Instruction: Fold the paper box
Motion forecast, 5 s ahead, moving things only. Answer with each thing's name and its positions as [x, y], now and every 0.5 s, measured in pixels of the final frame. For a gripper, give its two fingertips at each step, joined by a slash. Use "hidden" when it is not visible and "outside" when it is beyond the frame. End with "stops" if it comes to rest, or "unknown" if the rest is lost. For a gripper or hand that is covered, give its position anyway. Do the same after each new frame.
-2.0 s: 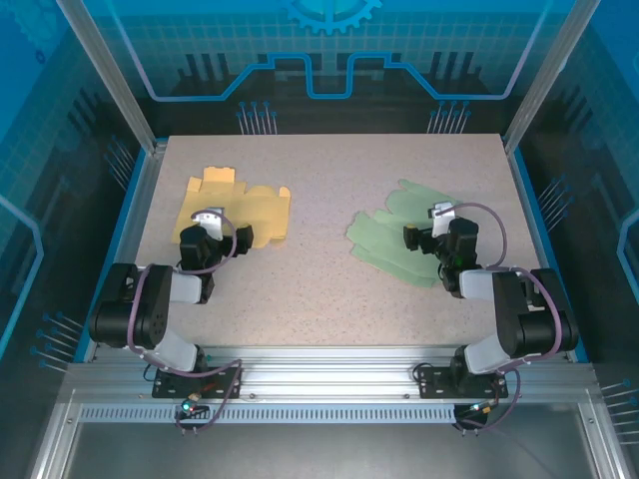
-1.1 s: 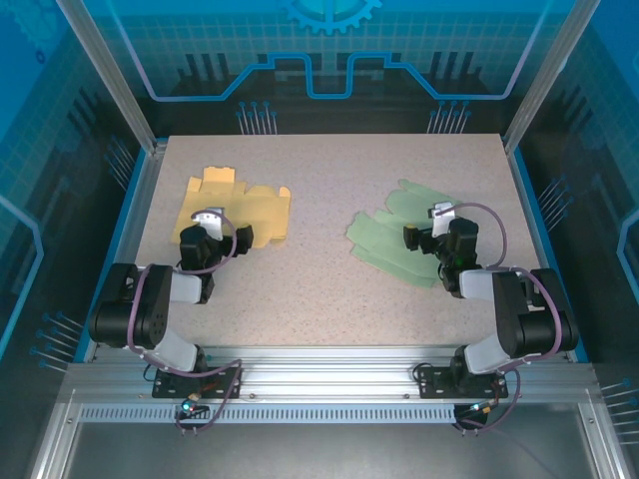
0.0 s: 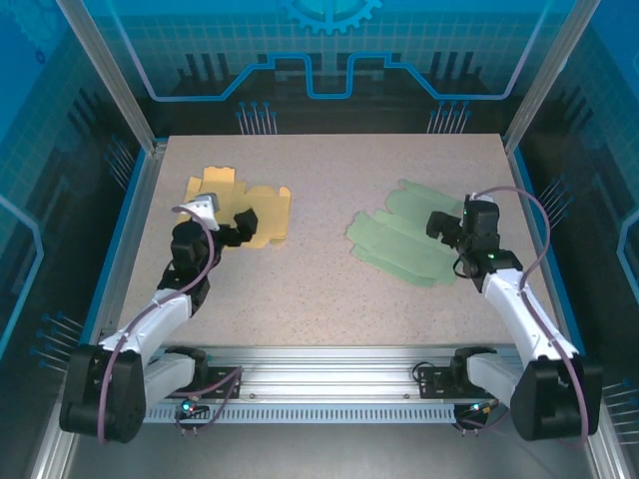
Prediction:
green paper box: [404, 234] [404, 234] [404, 234] [388, 225] [355, 232] [352, 232] [352, 232] [352, 232] [354, 231] [356, 230] [360, 229]
robot's left gripper: [218, 210]/[249, 208] [245, 237]/[272, 232] [249, 238]/[274, 230] [259, 242]/[283, 234] [285, 249]/[308, 244] [278, 257]/[302, 251] [297, 248]/[316, 243] [302, 242]/[317, 238] [279, 238]/[298, 232] [289, 242]/[304, 237] [306, 237]/[312, 234]
robot's right gripper: [439, 219]/[474, 230] [448, 270]/[470, 285] [434, 270]/[448, 282] [422, 266]/[424, 269] [378, 272]/[386, 277] [377, 264]/[399, 274] [381, 261]/[406, 270] [383, 262]/[410, 271] stops

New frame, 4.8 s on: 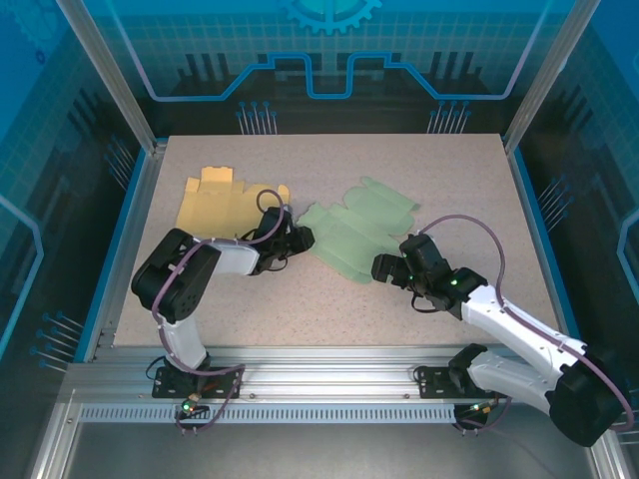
green paper box: [357, 230] [363, 229] [363, 225] [356, 202] [348, 216] [345, 230] [360, 235] [358, 228] [354, 231] [349, 237] [346, 238]
robot's left gripper: [299, 240]/[309, 237] [306, 240]/[315, 236] [312, 237]/[313, 237] [318, 189]/[318, 189] [315, 174]/[315, 175] [318, 180]/[318, 181] [319, 187]/[320, 188] [313, 175]/[322, 204] [300, 192]/[307, 215] [292, 177]/[301, 200] [298, 190]/[302, 203]
robot's right gripper: [380, 265]/[413, 273] [378, 265]/[412, 273] [380, 262]/[414, 269] [373, 229]/[405, 221] [372, 205]/[403, 176] [335, 236]/[361, 191] [341, 213]/[360, 188] [353, 202]/[354, 201] [371, 208]/[372, 207] [368, 216]/[368, 215] [368, 215]/[368, 214]

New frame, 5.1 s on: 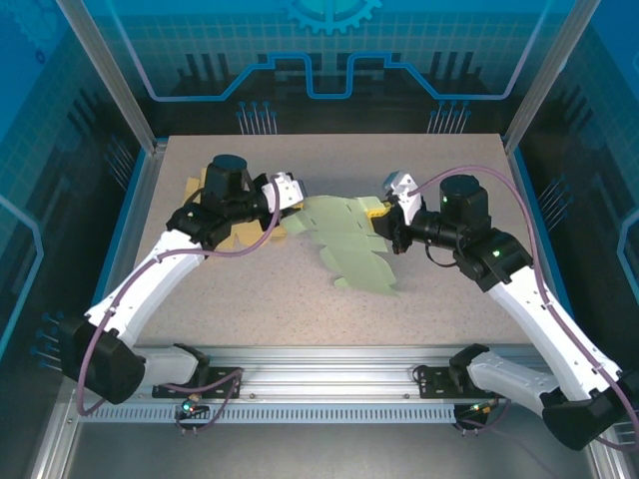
green paper box: [345, 238] [352, 236] [372, 225] [367, 234] [355, 259] [357, 249] [359, 242] stops
robot's left gripper: [300, 193]/[302, 200] [308, 201]/[308, 201] [335, 190]/[335, 190] [339, 196]/[339, 196] [337, 217]/[337, 217] [339, 209]/[339, 209] stops
robot's right gripper: [368, 214]/[369, 213] [380, 209]/[384, 206] [407, 212]/[426, 212] [421, 216]/[441, 222] [410, 218]/[429, 224] [385, 198]/[403, 204] [375, 201]/[389, 208] [375, 206]/[386, 211] [398, 227]/[412, 233] [395, 244]/[407, 249] [389, 234]/[400, 241]

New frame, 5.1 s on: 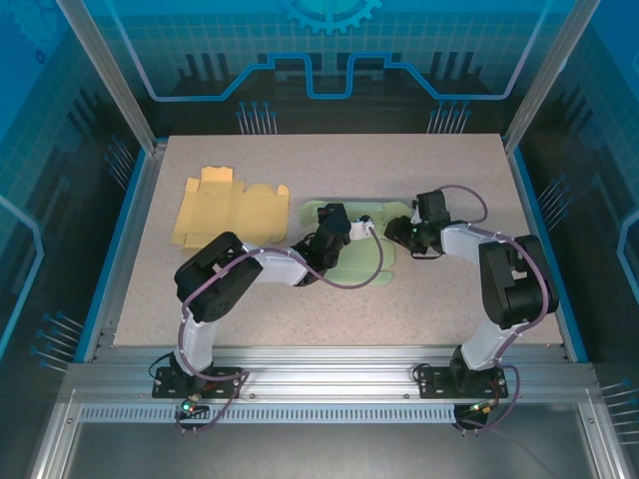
robot's right gripper: [388, 233]/[399, 239] [386, 227]/[394, 232] [377, 222]/[383, 225] [379, 228]/[384, 230] [408, 220]/[416, 224] [421, 204]/[427, 208] [398, 218]/[405, 222] [392, 224]/[400, 229] [379, 236]/[390, 239] [375, 233]/[390, 235] [376, 240]/[392, 241]

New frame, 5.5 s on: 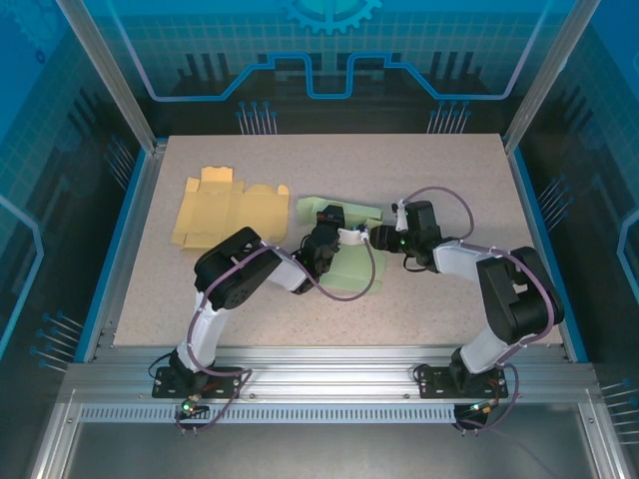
green paper box: [343, 242] [346, 245] [357, 252] [361, 250] [366, 254] [372, 257] [377, 255] stops
robot's left gripper: [338, 206]/[338, 207] [342, 209]/[342, 210] [339, 204]/[342, 217] [302, 191]/[335, 214] [270, 204]/[309, 214] [278, 222]/[314, 227] [301, 217]/[336, 223] [319, 212]/[351, 216] [296, 232]/[326, 233] [316, 260]/[340, 259] [339, 246]/[353, 246]
robot's right gripper: [373, 235]/[390, 235] [375, 232]/[385, 231] [383, 229]/[385, 229] [384, 219]/[386, 218] [390, 227]/[392, 226] [400, 228]/[403, 228] [404, 226]/[407, 225] [407, 226]/[410, 226] stops

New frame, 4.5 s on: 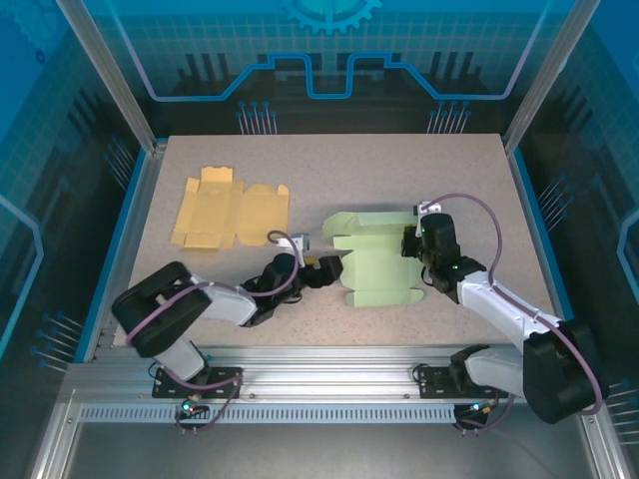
robot's left gripper: [315, 260]/[339, 259] [339, 246]/[353, 246] [355, 235]/[365, 236] [343, 250]/[355, 252] [303, 242]/[318, 247] [277, 212]/[298, 213] [308, 213]/[330, 220] [333, 227]/[352, 238] [337, 236]/[354, 249] [340, 235]/[359, 254] [341, 234]/[361, 259]

